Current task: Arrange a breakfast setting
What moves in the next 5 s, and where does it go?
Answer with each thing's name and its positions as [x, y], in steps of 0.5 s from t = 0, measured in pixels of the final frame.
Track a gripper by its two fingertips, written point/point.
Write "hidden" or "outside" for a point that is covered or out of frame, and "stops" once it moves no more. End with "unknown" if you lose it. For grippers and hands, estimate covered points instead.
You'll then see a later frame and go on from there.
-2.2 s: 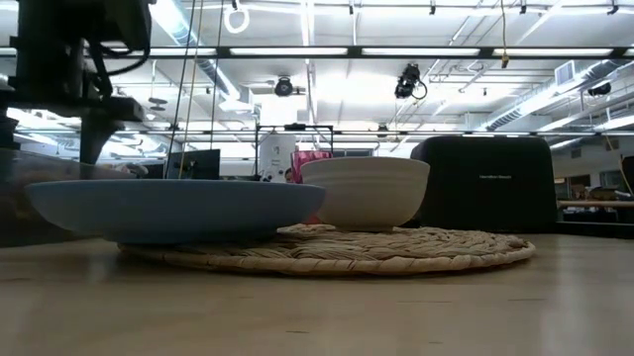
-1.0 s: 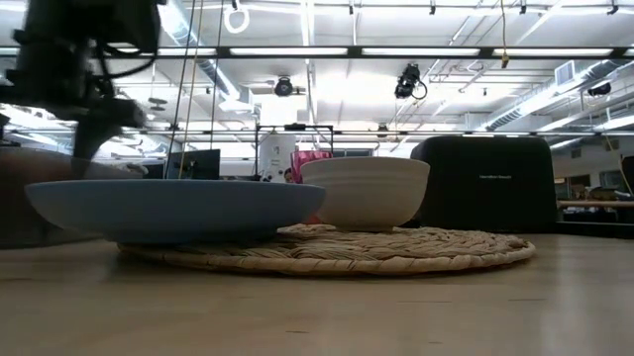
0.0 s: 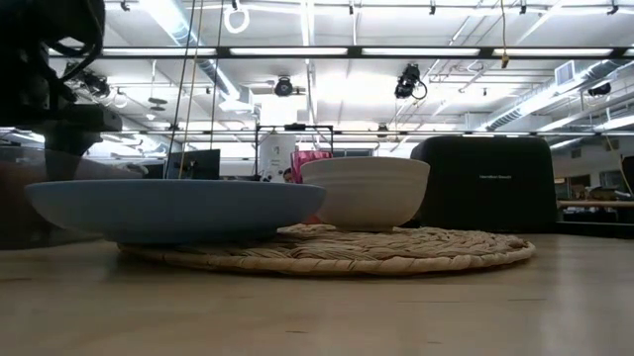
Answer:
red apple: [12, 198] [11, 198] [29, 178] [122, 72] [239, 100] [269, 150] [271, 184] [268, 195] [265, 199] [265, 198] [265, 193]
robot's left gripper: outside/[54, 201] outside/[63, 196] outside/[48, 215] [114, 101]/[159, 81] [239, 106]/[265, 87] [274, 146]/[296, 135] [279, 182]/[303, 174] [272, 196]/[297, 192] [273, 197]/[298, 194] [276, 194]/[299, 193] [276, 185]/[301, 182]

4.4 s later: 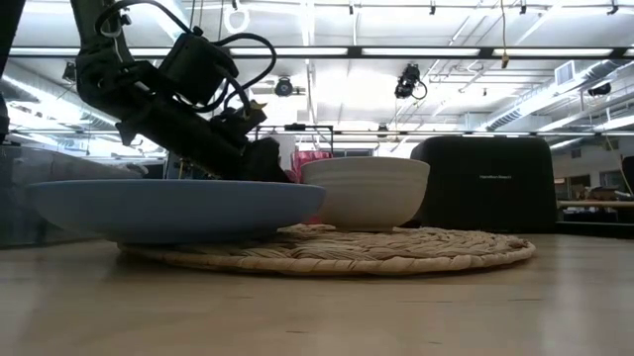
robot's left gripper: [276, 195]/[297, 195] [275, 190]/[300, 188] [269, 184]/[295, 180] [269, 186]/[295, 180] [269, 188]/[295, 181] [267, 173]/[293, 163] [267, 164]/[293, 152] [266, 49]/[281, 10] [226, 4]/outside [222, 10]/outside [223, 13]/outside
robot's right gripper: outside outside outside outside outside outside outside [327, 0]/[342, 21] [301, 108]/[311, 112] [308, 163]/[312, 161] [308, 165]/[309, 165]

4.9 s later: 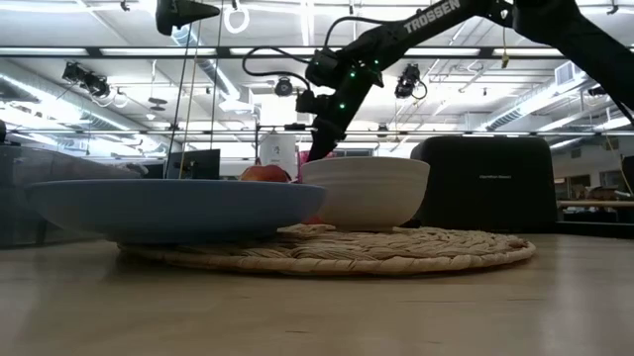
shiny pink food bag: [316, 189] [356, 183] [396, 178] [402, 180] [399, 182] stops
robot's left gripper: [223, 11]/outside [215, 15]/outside [220, 24]/outside [216, 34]/outside [212, 35]/outside [208, 42]/[223, 6] [150, 100]/[187, 85] [156, 136]/[190, 132] [142, 137]/[175, 139] [157, 151]/[182, 152] [136, 149]/[159, 156]
robot's right gripper: [308, 165]/[308, 164] [344, 115]/[344, 116] [393, 143]/[394, 143] [379, 153]/[379, 153] [379, 155]/[382, 155] [372, 146]/[379, 147] [334, 52]/[342, 60] outside outside outside outside

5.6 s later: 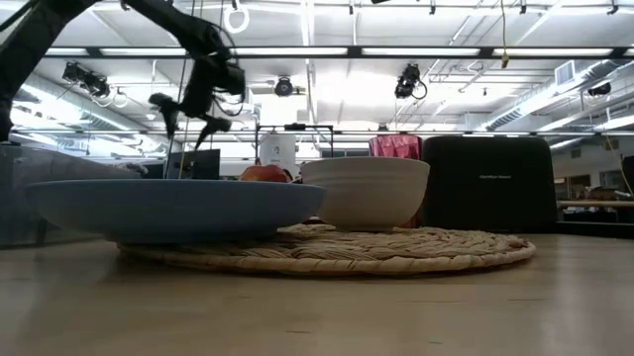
robot's left gripper: [170, 141]/[194, 150] [153, 133]/[179, 143] [134, 159]/[158, 165] [127, 176]/[151, 180] [128, 175]/[153, 180] [127, 175]/[152, 180] [132, 182]/[153, 186] [134, 176]/[155, 180] [133, 179]/[153, 182] [138, 180]/[149, 182] [141, 180]/[148, 182]

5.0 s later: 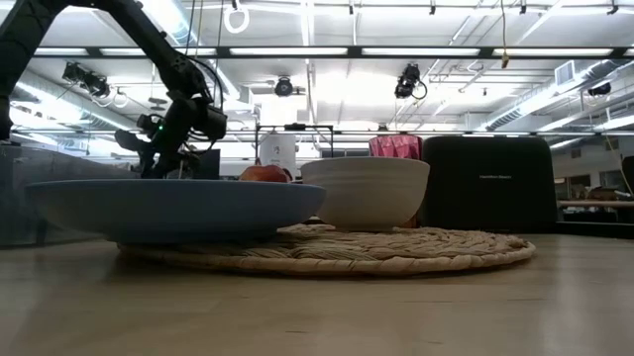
thin gray utensil: hidden hidden [157, 164] [158, 126] hidden hidden hidden hidden hidden hidden hidden
robot's left gripper: [141, 180]/[148, 182] [147, 180]/[149, 181] [151, 167]/[152, 167] [158, 115]/[158, 115] [188, 38]/[188, 38] outside outside outside outside outside outside

